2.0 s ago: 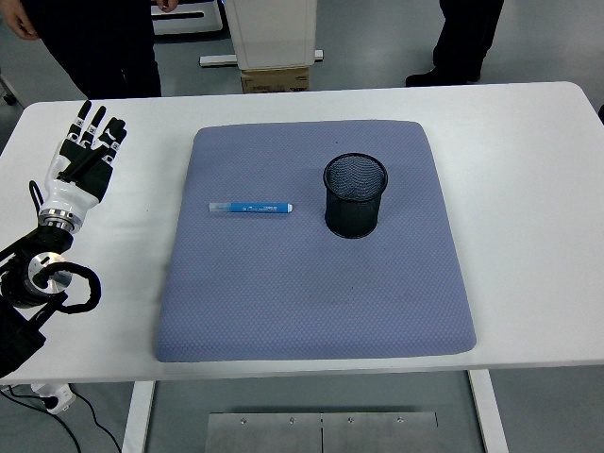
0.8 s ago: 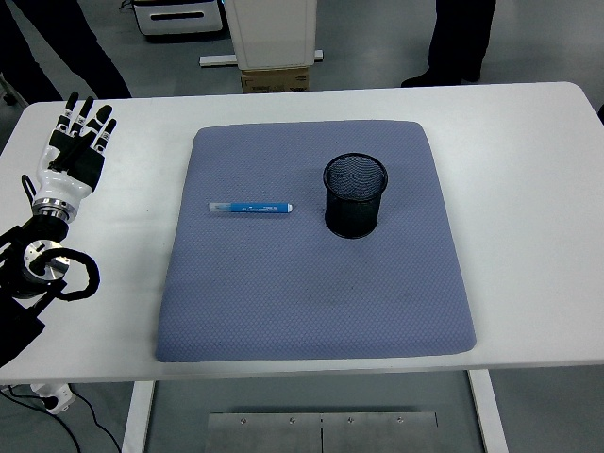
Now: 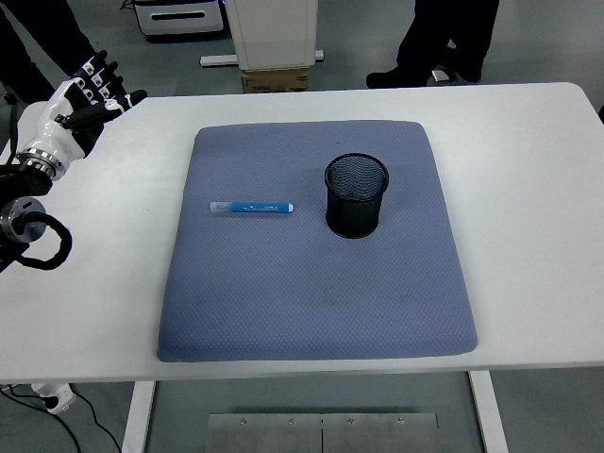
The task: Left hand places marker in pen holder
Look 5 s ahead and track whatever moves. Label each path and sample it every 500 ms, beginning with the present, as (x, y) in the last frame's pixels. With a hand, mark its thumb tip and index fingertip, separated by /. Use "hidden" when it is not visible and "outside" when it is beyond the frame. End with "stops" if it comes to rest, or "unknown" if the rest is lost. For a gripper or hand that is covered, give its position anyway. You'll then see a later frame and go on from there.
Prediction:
black and white robot hand: (145, 93)/(105, 53) (212, 159)/(196, 83) (250, 205)/(259, 126) (261, 218)/(275, 142) (264, 226)/(284, 153) (267, 229)/(284, 157) (268, 230)/(285, 162) (269, 226)/(286, 177) (268, 217)/(285, 188) (268, 218)/(282, 196) (267, 211)/(279, 200)

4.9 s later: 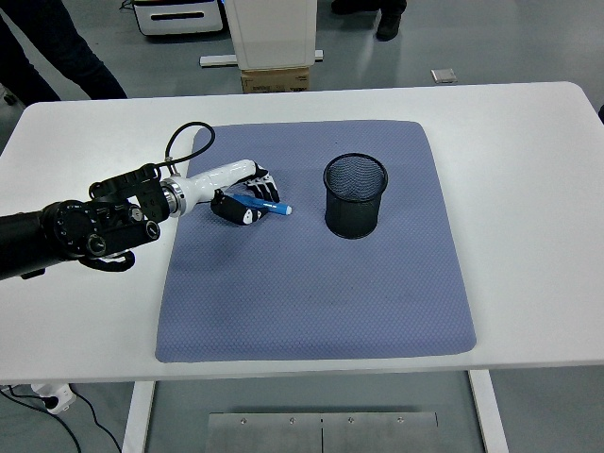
blue marker: (252, 202) (253, 203) (253, 204) (253, 204) (252, 196) (257, 175) (272, 139) (306, 111) (357, 102) (385, 99) (401, 114)
black and white robot hand: (267, 210)/(278, 200) (267, 212)/(281, 200) (267, 215)/(283, 201) (267, 215)/(281, 204) (267, 206)/(280, 197) (272, 183)/(285, 174) (286, 148)/(298, 136) (320, 117)/(332, 104) (370, 107)/(381, 92) (395, 103)/(405, 85) (409, 117)/(419, 98)

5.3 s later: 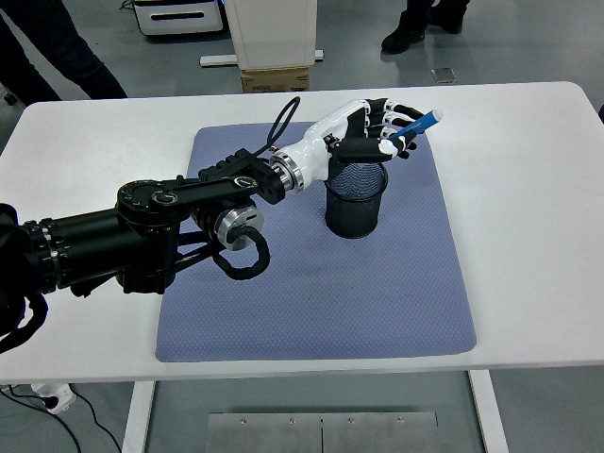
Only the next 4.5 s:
blue marker: (406, 132) (403, 148) (384, 166) (359, 190) stops
black and white robot hand: (414, 135)/(424, 116) (411, 151)/(422, 131) (414, 159)/(415, 121) (418, 158)/(404, 90) (399, 127)/(380, 60) (332, 105)/(304, 51) (249, 107)/(216, 71) (194, 121)/(162, 90) (155, 121)/(124, 92) (151, 120)/(119, 92)
human hand on the left: outside outside outside outside outside outside outside outside (57, 24)/(59, 33) (90, 59)/(92, 68)

